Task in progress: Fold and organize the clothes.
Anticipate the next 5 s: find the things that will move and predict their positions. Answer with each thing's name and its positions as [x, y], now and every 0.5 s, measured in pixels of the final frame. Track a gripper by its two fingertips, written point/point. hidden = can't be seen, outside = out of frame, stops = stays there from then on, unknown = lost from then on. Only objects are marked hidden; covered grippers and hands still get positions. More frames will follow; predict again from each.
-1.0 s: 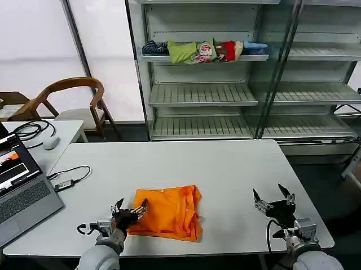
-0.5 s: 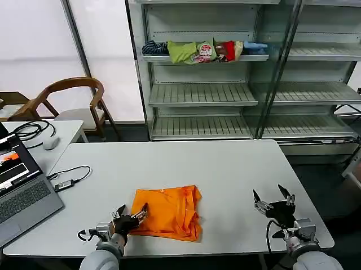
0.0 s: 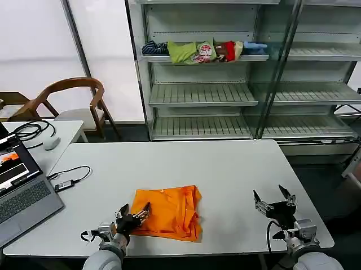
orange shirt: [166, 213] [167, 213] [167, 213] [142, 205] [95, 200] [80, 196] [117, 199] [147, 201] [167, 201] [176, 205] [176, 205]
robot's left gripper: [130, 205]/[148, 204] [142, 209]/[143, 209] [141, 207]/[142, 207] [120, 194]/[121, 193] [73, 186]/[73, 186] [55, 174]/[55, 174] [131, 189]/[132, 189] [167, 185]/[168, 186] [181, 182]/[201, 188] [197, 179]/[218, 183] [133, 159]/[152, 163]
robot's right gripper: [253, 187]/[274, 183] [254, 187]/[276, 183] [254, 188]/[275, 184] [251, 186]/[272, 181] [247, 181]/[268, 176] [248, 182]/[269, 177] [257, 185]/[278, 180] [262, 180]/[284, 175] [267, 172]/[290, 168] [268, 165]/[291, 162] [257, 161]/[279, 157]

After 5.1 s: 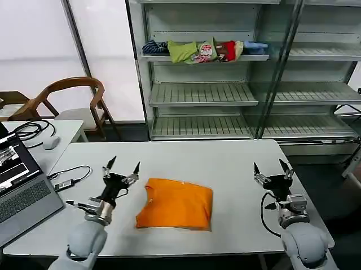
robot's left gripper: [122, 158]/[141, 162] [99, 155]/[120, 159] [92, 153]/[113, 157] stops
robot's right gripper: [255, 160]/[276, 157] [246, 159]/[267, 156] [237, 152]/[257, 150] [239, 150]/[259, 147] [240, 149]/[260, 147] [242, 150]/[262, 147] [241, 151]/[261, 148] [240, 151]/[260, 148] [241, 150]/[261, 147] [240, 151]/[260, 149] [240, 148]/[260, 145]

